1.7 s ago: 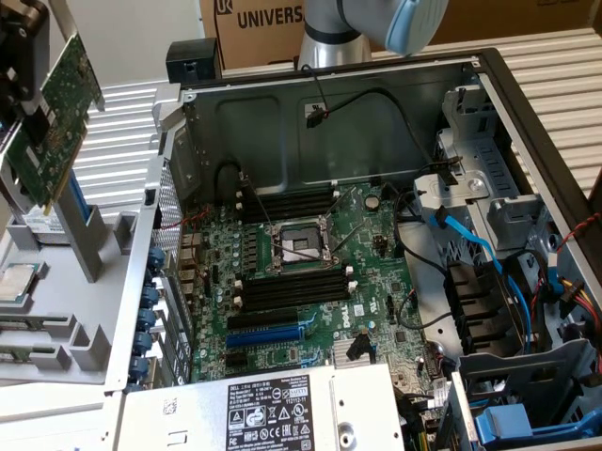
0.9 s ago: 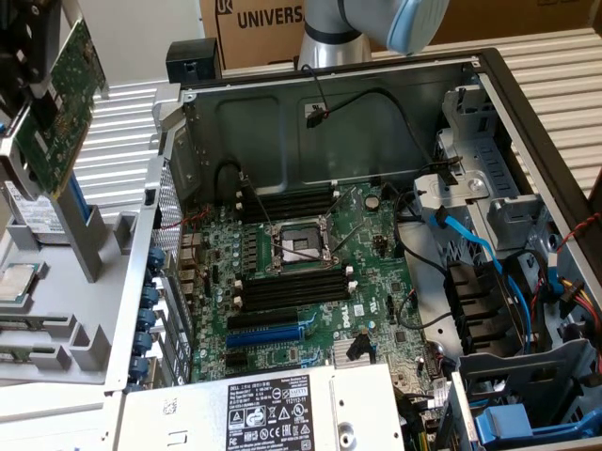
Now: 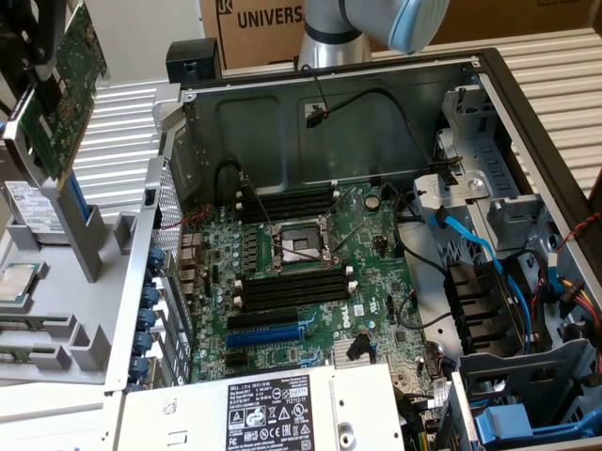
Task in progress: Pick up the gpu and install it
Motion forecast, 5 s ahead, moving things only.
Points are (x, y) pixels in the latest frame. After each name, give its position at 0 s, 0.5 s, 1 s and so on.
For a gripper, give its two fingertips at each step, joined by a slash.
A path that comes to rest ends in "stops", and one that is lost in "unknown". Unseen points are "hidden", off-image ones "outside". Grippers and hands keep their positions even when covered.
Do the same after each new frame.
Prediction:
Quadro graphics card: (61, 100) (66, 90) (73, 83) (82, 77) (94, 73) (105, 70) (116, 67) (120, 66) (121, 66) (123, 66) (128, 65)
black two-finger gripper: (53, 107)/(34, 109) (58, 99)/(39, 101) (67, 92)/(46, 94) (77, 85)/(54, 86) (91, 80)/(67, 82) (104, 76)/(79, 78) (115, 73)/(90, 75) (120, 72)/(96, 74) (121, 71)/(97, 73) (122, 71)/(98, 73) (128, 71)/(103, 73)

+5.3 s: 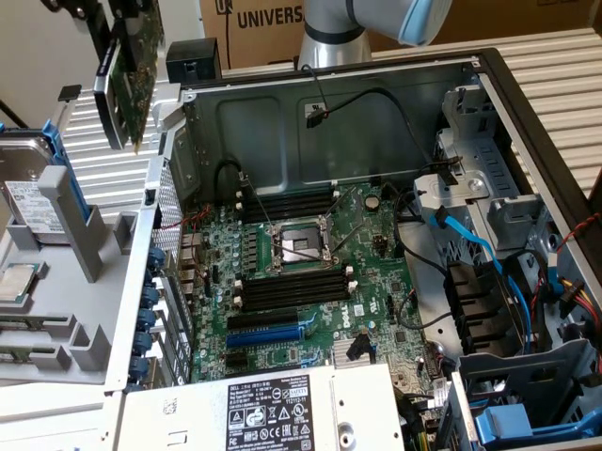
Quadro graphics card: (132, 64) (156, 62) (179, 60) (202, 57) (227, 56) (253, 55) (274, 60) (293, 70) (310, 83) (314, 93) (316, 102)
black two-finger gripper: (131, 70)/(106, 72) (157, 68)/(133, 70) (183, 65)/(159, 67) (209, 62)/(184, 64) (236, 60)/(211, 61) (263, 58)/(237, 59) (285, 63)/(259, 64) (305, 73)/(279, 74) (324, 86)/(297, 87) (328, 97)/(302, 98) (329, 108)/(303, 109)

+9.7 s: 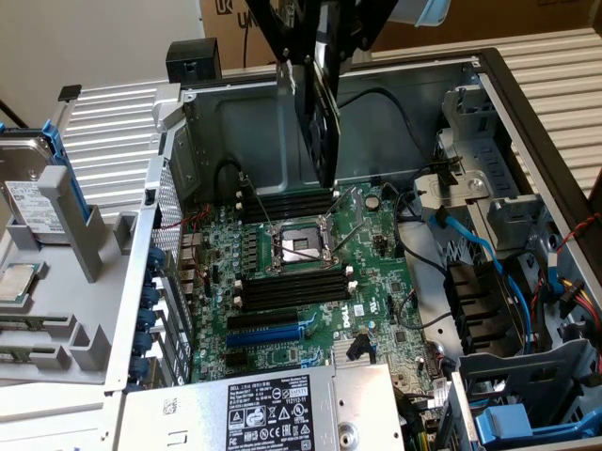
Quadro graphics card: (311, 108) (309, 109) (306, 109) (303, 110) (300, 110) (298, 111) (295, 111) stops
black two-finger gripper: (331, 113)/(307, 117) (331, 114)/(308, 119) (331, 116)/(309, 122) (330, 119)/(311, 126) (329, 121)/(312, 129) (329, 123)/(313, 131) (329, 124)/(315, 132) (327, 124)/(315, 133) stops

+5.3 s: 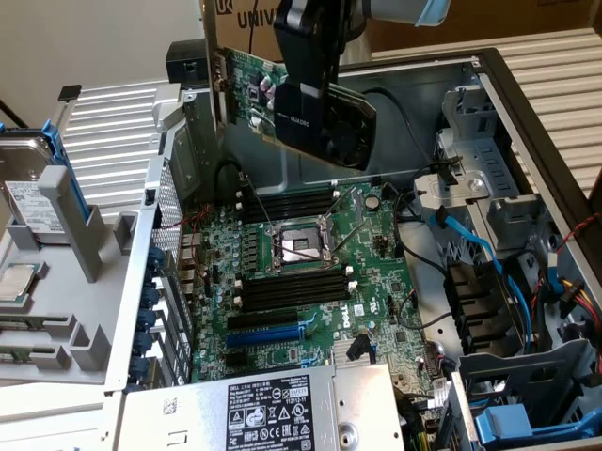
Quadro graphics card: (291, 109) (290, 109) (290, 108) (290, 108) (292, 109) (296, 114) (299, 119) (301, 126) (295, 134) (289, 141) (284, 149)
black two-finger gripper: (324, 121)/(316, 130) (322, 120)/(316, 128) (322, 118)/(317, 127) (321, 117)/(318, 126) (322, 116)/(320, 125) (327, 116)/(327, 125) (330, 119)/(332, 127) (332, 123)/(335, 132) (326, 130)/(328, 139) (319, 137)/(322, 146) (313, 145)/(315, 153)

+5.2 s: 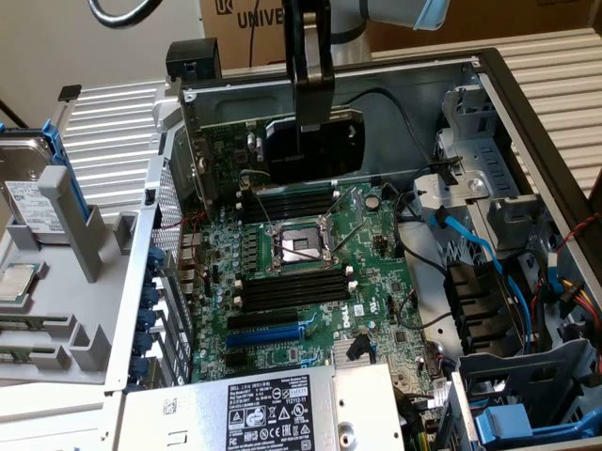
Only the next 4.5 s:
Quadro graphics card: (281, 152) (284, 158) (284, 160) (282, 163) (278, 169) (276, 180) (275, 190) (276, 204) (277, 222) (278, 231)
black two-finger gripper: (310, 148)/(312, 156) (311, 154)/(312, 162) (311, 156)/(312, 165) (308, 159)/(309, 167) (303, 164)/(304, 173) (300, 176)/(301, 184) (299, 185)/(300, 194) (299, 199)/(300, 208) (301, 217)/(302, 225) (302, 227)/(303, 236)

